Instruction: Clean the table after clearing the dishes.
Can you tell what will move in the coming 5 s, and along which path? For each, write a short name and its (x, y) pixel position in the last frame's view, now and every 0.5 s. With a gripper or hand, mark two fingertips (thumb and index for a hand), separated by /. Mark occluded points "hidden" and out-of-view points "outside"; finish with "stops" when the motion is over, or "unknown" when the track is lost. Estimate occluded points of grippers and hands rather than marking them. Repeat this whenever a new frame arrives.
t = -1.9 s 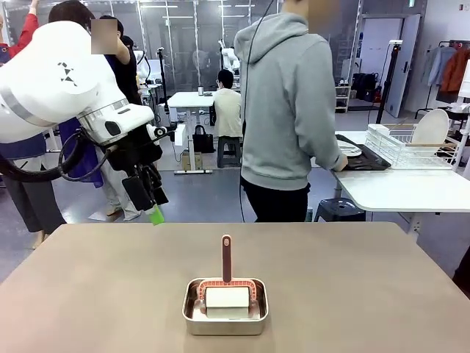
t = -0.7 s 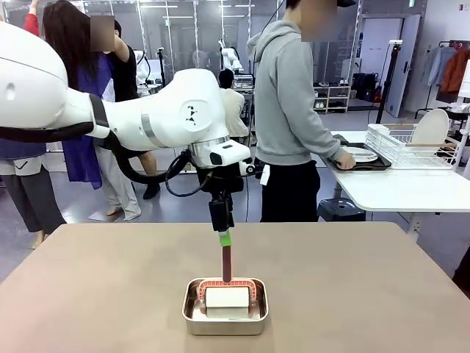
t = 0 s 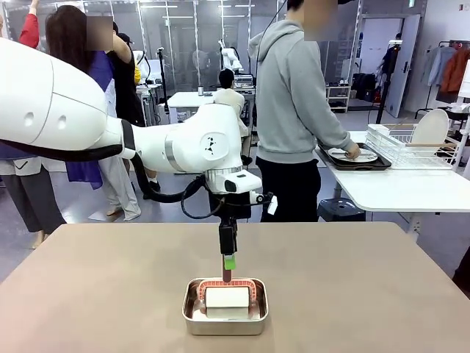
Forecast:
lint roller: (227, 285) (227, 285) (227, 285) (227, 286) (225, 280) (213, 256) (175, 245) (176, 246) (176, 245) (173, 258) (173, 261)
hand on the left: (351, 156)/(355, 158) (351, 152)/(355, 154) (355, 127)/(357, 130) (351, 108)/(353, 113) (348, 111)/(350, 116) (348, 112)/(350, 117) (348, 110)/(351, 115) (352, 107)/(355, 113) (386, 116)/(385, 124) (368, 138)/(365, 145) (347, 154)/(351, 157)
hand on the right: outside outside (338, 105)/(343, 108) (345, 104)/(352, 107) outside outside outside outside outside outside outside
robot's left gripper: (231, 268)/(234, 251) (226, 272)/(229, 256) (225, 270)/(226, 265) (224, 270)/(225, 265) (223, 268)/(224, 264) (203, 236)/(202, 234) (160, 228)/(157, 231) (160, 231)/(156, 234) (161, 230)/(156, 233) (161, 247)/(156, 249) (160, 250)/(156, 253)

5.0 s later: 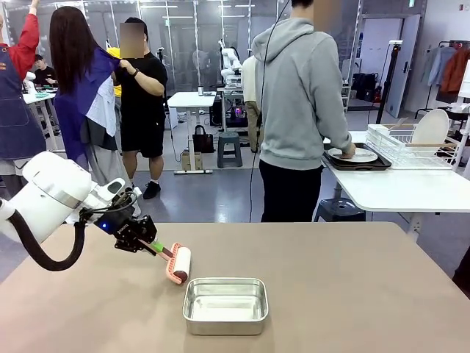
lint roller: (173, 261) (167, 261) (128, 261) (80, 261) (44, 260) (25, 253) (6, 228) (9, 231) (13, 222) (46, 179) (117, 160)
dark grey cloth: hidden hidden (346, 125) hidden hidden hidden hidden (325, 116) hidden (340, 116) (347, 152)
hand on the left: (347, 154)/(351, 157) (351, 154)/(355, 157) (346, 130)/(349, 134) (343, 118)/(346, 123) (345, 120)/(347, 125) (345, 121)/(347, 126) (354, 113)/(356, 119) (380, 114)/(378, 121) (373, 140)/(370, 146) (360, 159)/(363, 163) (360, 152)/(356, 158)
robot's left gripper: (160, 250)/(156, 253) (152, 249)/(148, 253) (115, 251)/(111, 255) (60, 251)/(57, 255) (21, 249)/(18, 253) (5, 242)/(0, 245) outside outside outside (29, 164)/(26, 165) (99, 142)/(100, 140)

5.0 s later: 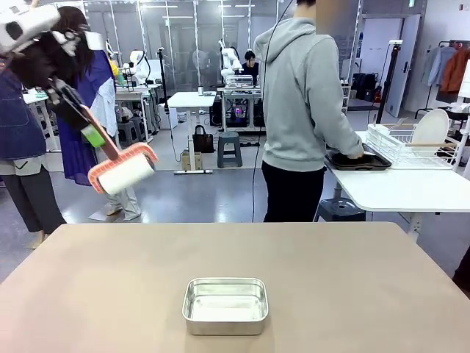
lint roller: (117, 160) (143, 198) (151, 208) (196, 235) (212, 253) (220, 269) (226, 282) stops
white plate: (350, 151) (347, 140) (353, 134) (363, 132) (384, 131) (407, 130) (425, 130) (419, 135) stops
dark grey cloth: (347, 152) (355, 136) (356, 127) (345, 126) (339, 125) (335, 123) (330, 121) hidden hidden (331, 138) (331, 138)
hand on the left: (360, 152)/(356, 158) (349, 139)/(347, 145) (350, 135)/(347, 141) (360, 133)/(358, 139) (385, 126)/(383, 133) (414, 118)/(412, 126) (437, 112)/(435, 121) (437, 118)/(435, 130) (389, 159)/(385, 167) (326, 176)/(330, 183) (300, 182)/(307, 188)
robot's left gripper: (99, 142)/(100, 140) (132, 188)/(135, 183) (133, 187)/(136, 183) (191, 218)/(193, 214) (220, 234)/(220, 231) (224, 252)/(224, 248) (225, 265)/(226, 261) (226, 262)/(227, 251) (222, 259)/(223, 247) stops

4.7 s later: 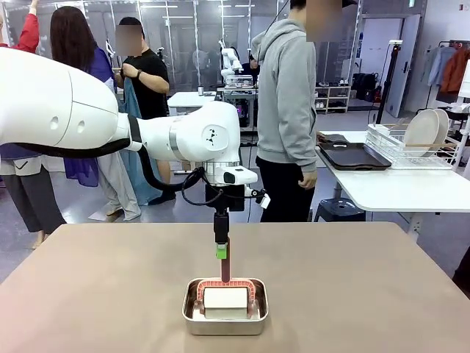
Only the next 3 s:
hand on the left: (300, 182)/(308, 189) (300, 181)/(307, 187) (300, 180)/(306, 185) (300, 179)/(305, 183) (243, 193)/(239, 199) (181, 201)/(178, 209) (197, 204)/(195, 211)
hand on the right: (321, 137)/(327, 140) outside outside outside (297, 180)/(297, 186) (263, 200)/(265, 207) (266, 213)/(269, 221)
robot's left gripper: (222, 258)/(223, 245) (222, 258)/(223, 245) (213, 224)/(212, 218) (140, 175)/(142, 188) (22, 210)/(35, 230) (12, 223)/(25, 244) (10, 221)/(23, 241)

